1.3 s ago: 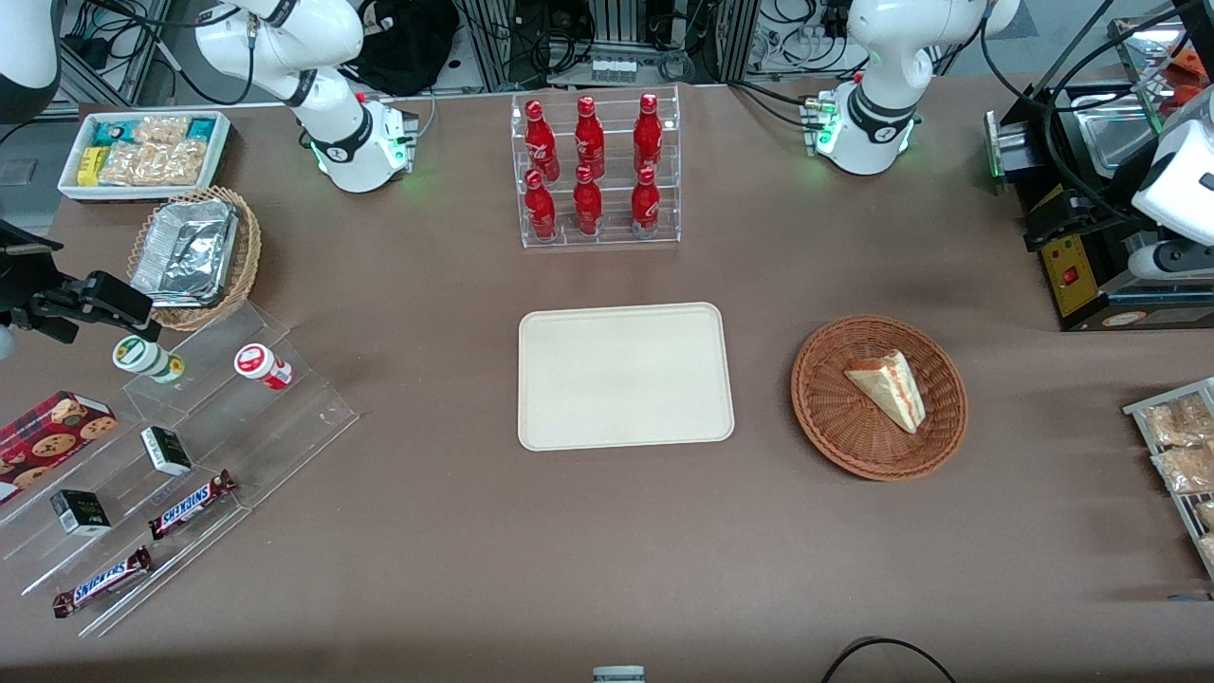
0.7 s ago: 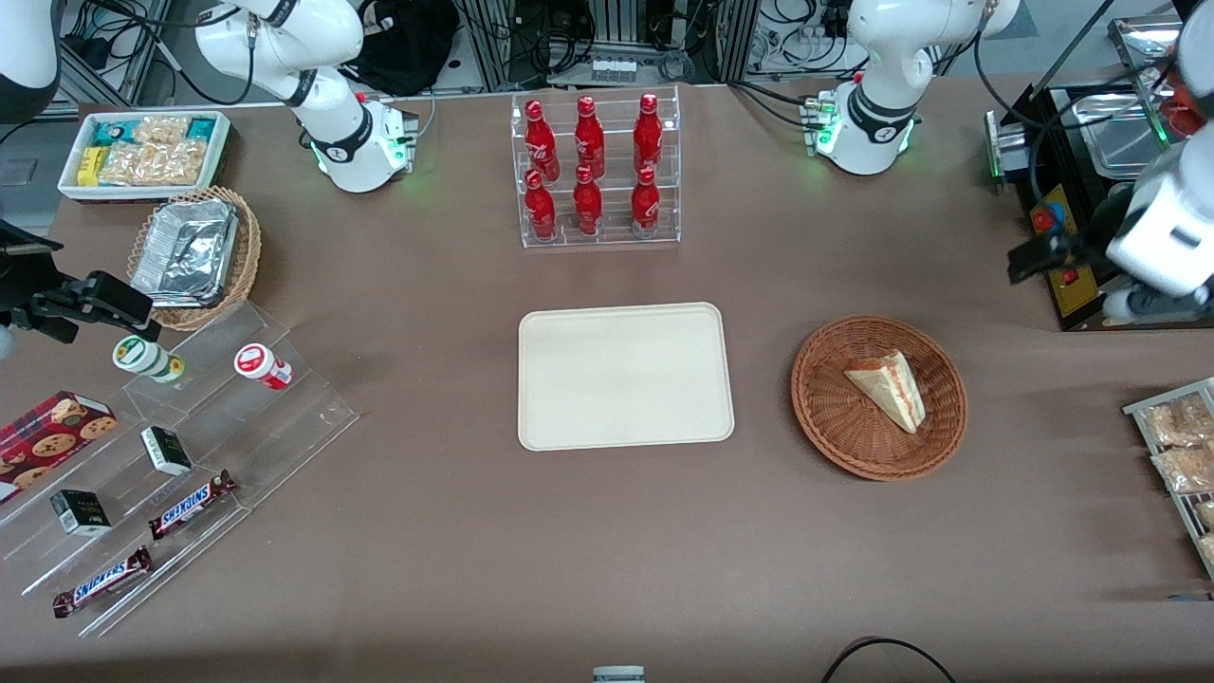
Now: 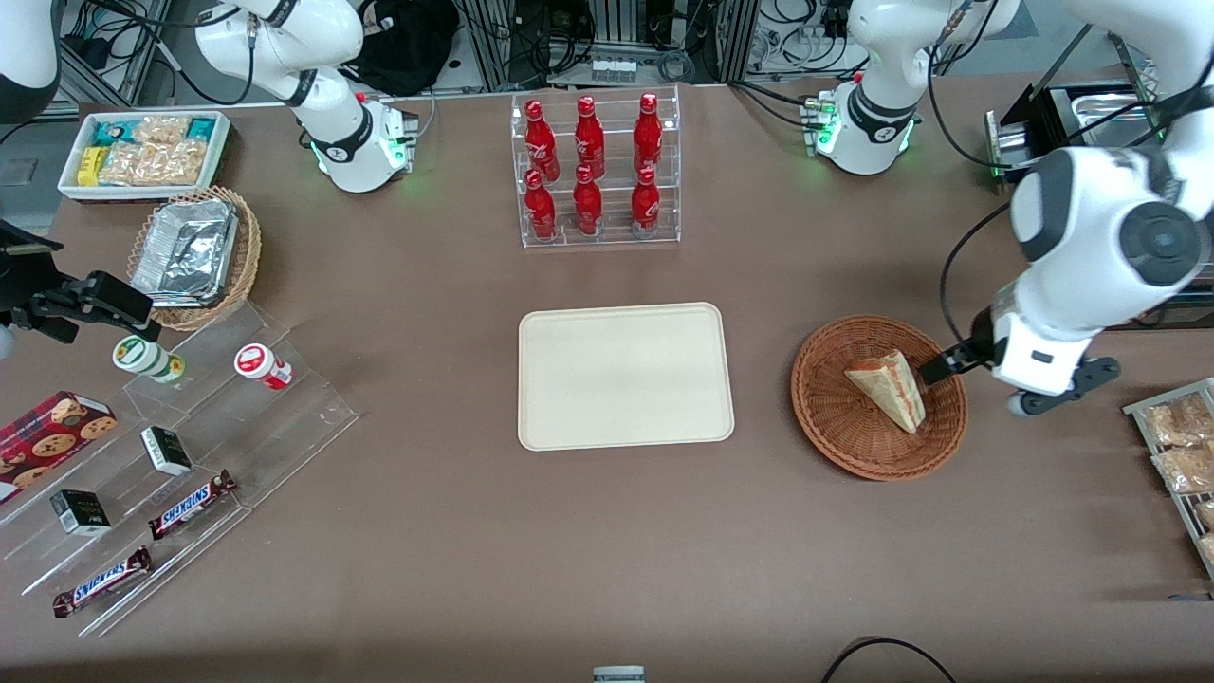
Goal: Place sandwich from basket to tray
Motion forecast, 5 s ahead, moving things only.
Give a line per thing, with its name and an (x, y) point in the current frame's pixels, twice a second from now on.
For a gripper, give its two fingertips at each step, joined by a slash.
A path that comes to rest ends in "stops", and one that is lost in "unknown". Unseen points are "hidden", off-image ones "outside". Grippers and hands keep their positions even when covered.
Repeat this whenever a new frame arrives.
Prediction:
triangular sandwich: (888, 389) (888, 389) (888, 389) (888, 389) (847, 377) (739, 368) (656, 374) (633, 376) stops
gripper: (929, 378)/(981, 353) (895, 381)/(934, 347) (875, 394)/(909, 361) (878, 391)/(897, 373) (879, 366)/(891, 358) (715, 327)/(724, 324) (638, 347)/(647, 346) (626, 356)/(634, 355) (614, 356)/(641, 355) (629, 358)/(684, 351) (808, 342)/(871, 316)

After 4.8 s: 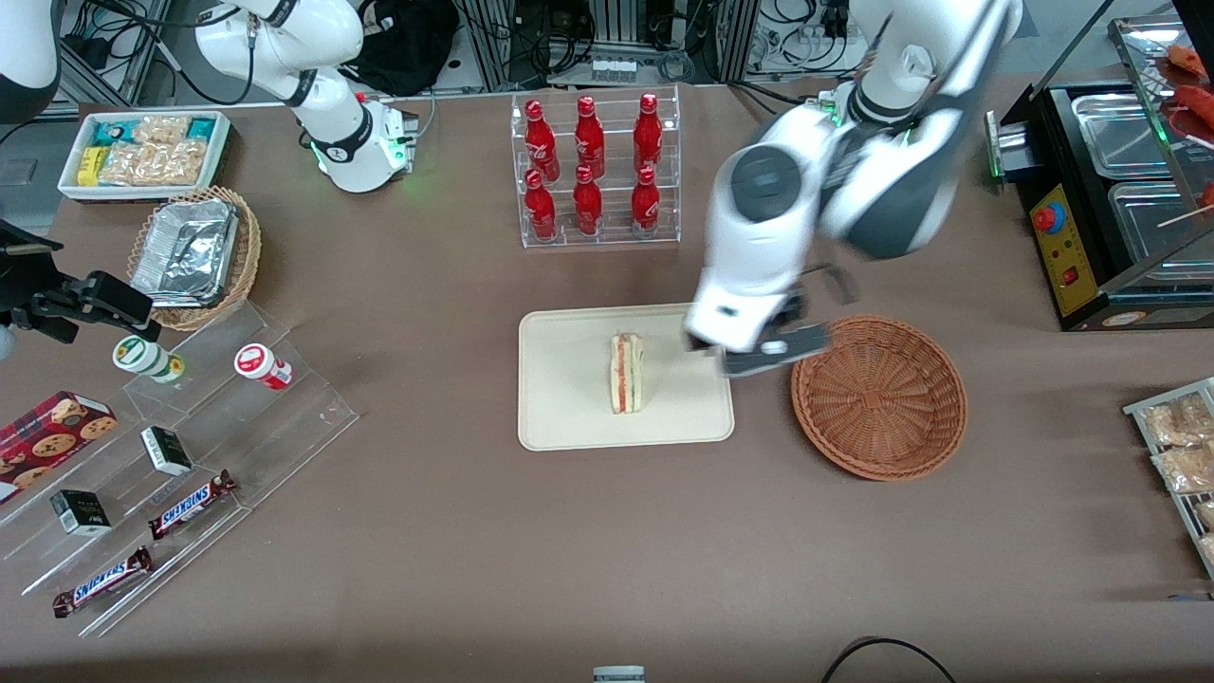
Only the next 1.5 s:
gripper: (707, 352)/(767, 334) (908, 323)/(976, 298) (980, 293)/(1053, 282) (1012, 274)/(1086, 265)

